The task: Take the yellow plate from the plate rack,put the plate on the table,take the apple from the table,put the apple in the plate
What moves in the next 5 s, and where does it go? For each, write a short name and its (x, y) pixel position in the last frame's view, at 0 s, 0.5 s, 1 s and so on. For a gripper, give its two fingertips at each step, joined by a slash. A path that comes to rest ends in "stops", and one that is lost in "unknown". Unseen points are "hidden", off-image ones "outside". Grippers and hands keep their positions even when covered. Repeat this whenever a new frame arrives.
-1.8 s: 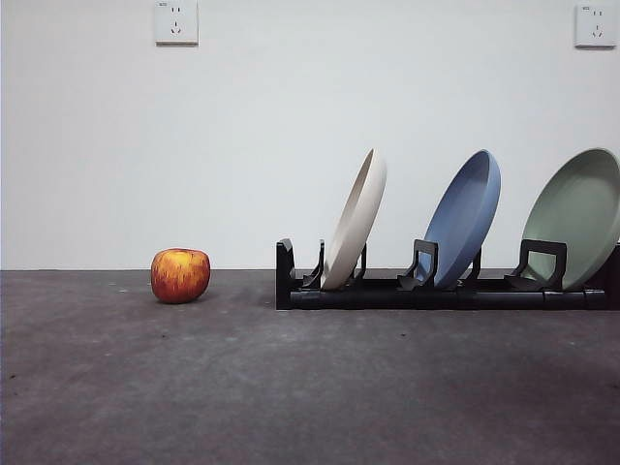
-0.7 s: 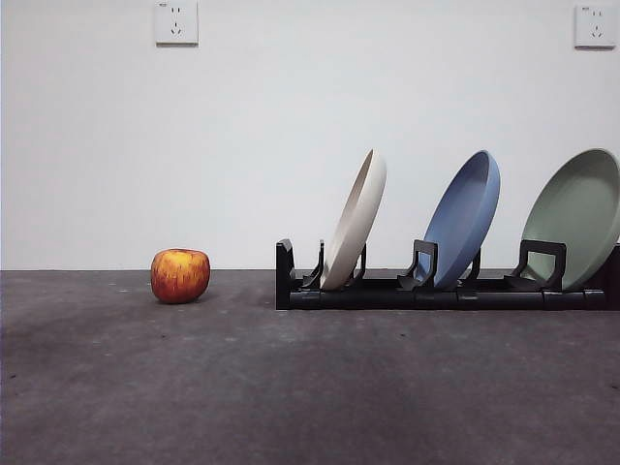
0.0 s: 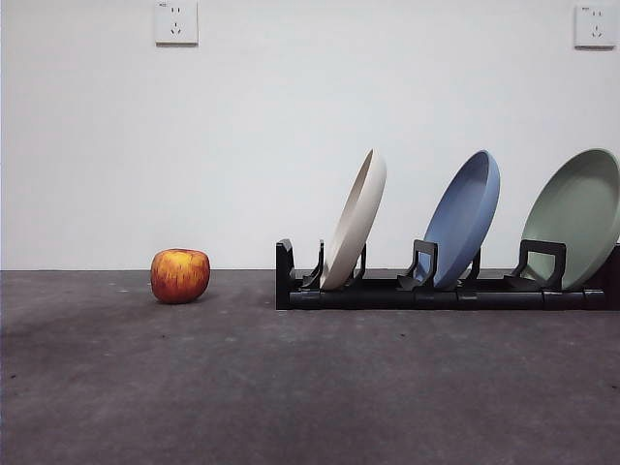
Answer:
cream plate: (354, 220) (354, 220) (354, 220) (354, 220) (354, 220) (354, 220) (354, 220) (354, 220) (353, 217) (349, 214) (345, 159)
left gripper: outside outside outside outside (287, 62)/(333, 21) (335, 143)/(383, 108) (347, 190)/(396, 168) (360, 196)/(395, 184) (368, 197)/(383, 192) (361, 188)/(372, 184) (354, 121)/(365, 118)

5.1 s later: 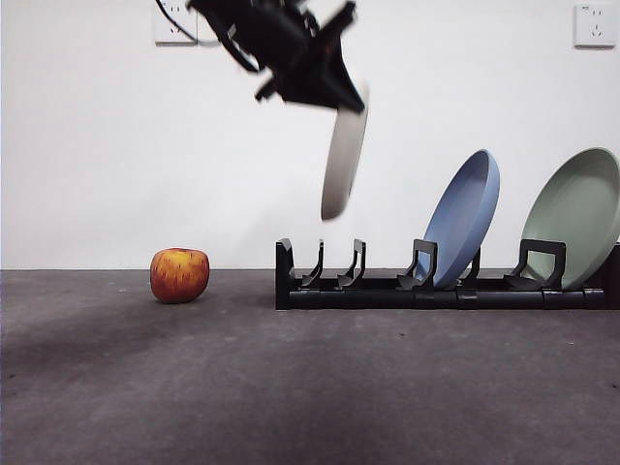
cream plate: (345, 151) (302, 90) (280, 105) (290, 198) (296, 290) (291, 340) (287, 352) stops
left gripper: (354, 111)/(364, 108) (309, 46)/(320, 44) (285, 71)/(294, 74) (283, 188)/(288, 198) (278, 303)/(281, 318) (271, 361)/(265, 394) (272, 338)/(265, 415) (356, 279)/(351, 312) outside outside outside

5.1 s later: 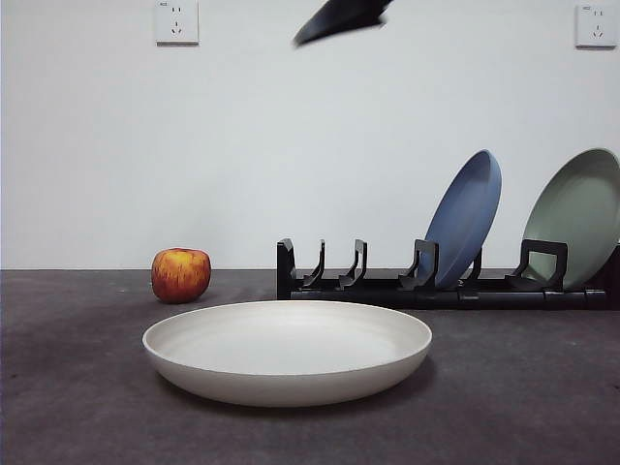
red-yellow apple: (180, 276) (180, 276) (180, 276) (180, 276) (180, 276) (180, 276) (180, 276) (181, 276) (182, 275) (191, 218) (203, 144)
right gripper: (223, 0)/(294, 43) (192, 99)/(260, 126) (174, 164)/(240, 182) (149, 183)/(217, 204) (144, 207)/(212, 233) (142, 241)/(211, 268) (144, 259)/(214, 286) (151, 259)/(216, 282) (156, 261)/(211, 280) (167, 204)/(220, 219) (177, 128)/(236, 143)

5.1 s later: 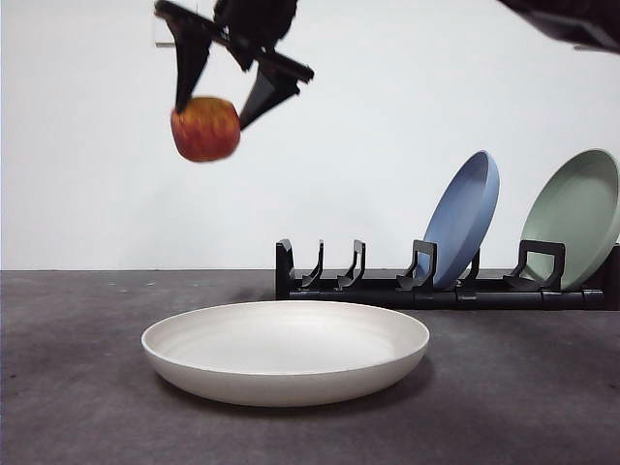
red-yellow apple: (205, 129) (223, 3) hidden (310, 160) (305, 318) (312, 317) stops
right gripper: (179, 112)/(239, 128) (192, 0)/(257, 3) outside (279, 129)/(357, 154) (269, 292)/(354, 305) (272, 242)/(375, 272) (317, 54)/(424, 122) outside outside outside outside

